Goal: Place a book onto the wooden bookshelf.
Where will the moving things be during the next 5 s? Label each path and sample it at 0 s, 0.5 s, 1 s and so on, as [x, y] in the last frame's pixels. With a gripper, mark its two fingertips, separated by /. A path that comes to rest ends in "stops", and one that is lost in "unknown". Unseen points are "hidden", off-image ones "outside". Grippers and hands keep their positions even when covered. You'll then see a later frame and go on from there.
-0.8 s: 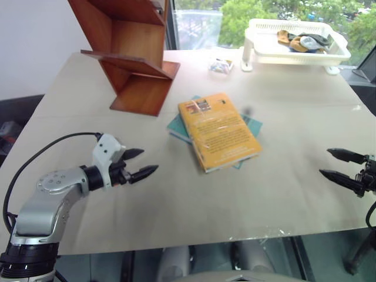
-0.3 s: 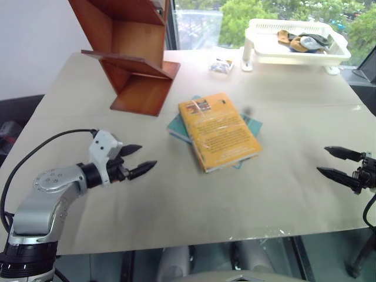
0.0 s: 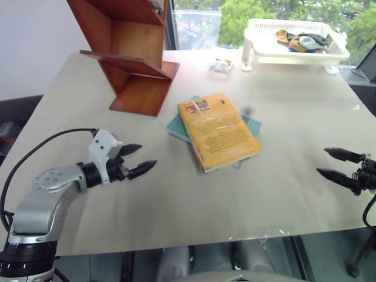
orange book: [217, 130] [216, 130] [216, 131] [211, 132] [201, 134] [191, 136] [185, 137] [186, 137] [188, 137] [190, 137] [192, 136]
teal book: [214, 131] [214, 131] [213, 131] [211, 131] [206, 131] [200, 132] [197, 133] [199, 133] [201, 132] [203, 132] [204, 132]
left gripper: [142, 146]/[157, 160] [147, 139]/[161, 155] [140, 131]/[153, 151] [131, 132]/[144, 154] [130, 135]/[143, 157] [132, 137]/[144, 158] [135, 139]/[147, 157] [141, 139]/[150, 148] [148, 139]/[152, 138] [159, 145]/[161, 134] [169, 147]/[171, 133]
right gripper: [324, 149]/[316, 169] [310, 135]/[298, 152] [281, 116]/[267, 129] [253, 110]/[241, 124] [238, 111]/[228, 128] [228, 111]/[218, 129] [226, 112]/[217, 133] [249, 124]/[245, 150] [271, 136]/[273, 167] [287, 136]/[288, 168] [299, 132]/[304, 165]

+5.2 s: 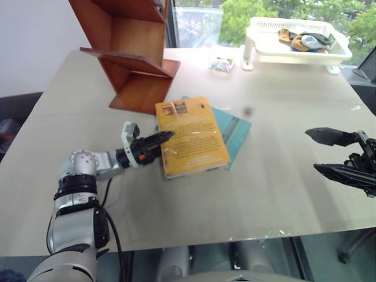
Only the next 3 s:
orange book: [192, 136] [192, 136] [190, 79] [197, 26] [162, 24] [140, 37] [140, 49]
left gripper: [171, 147]/[175, 133] [173, 146]/[176, 139] [169, 101]/[173, 97] [167, 42]/[159, 29] [139, 34]/[134, 18] [122, 43]/[121, 27] [123, 51]/[123, 35]
right gripper: [305, 132]/[313, 166] [313, 131]/[317, 163] outside outside outside outside outside

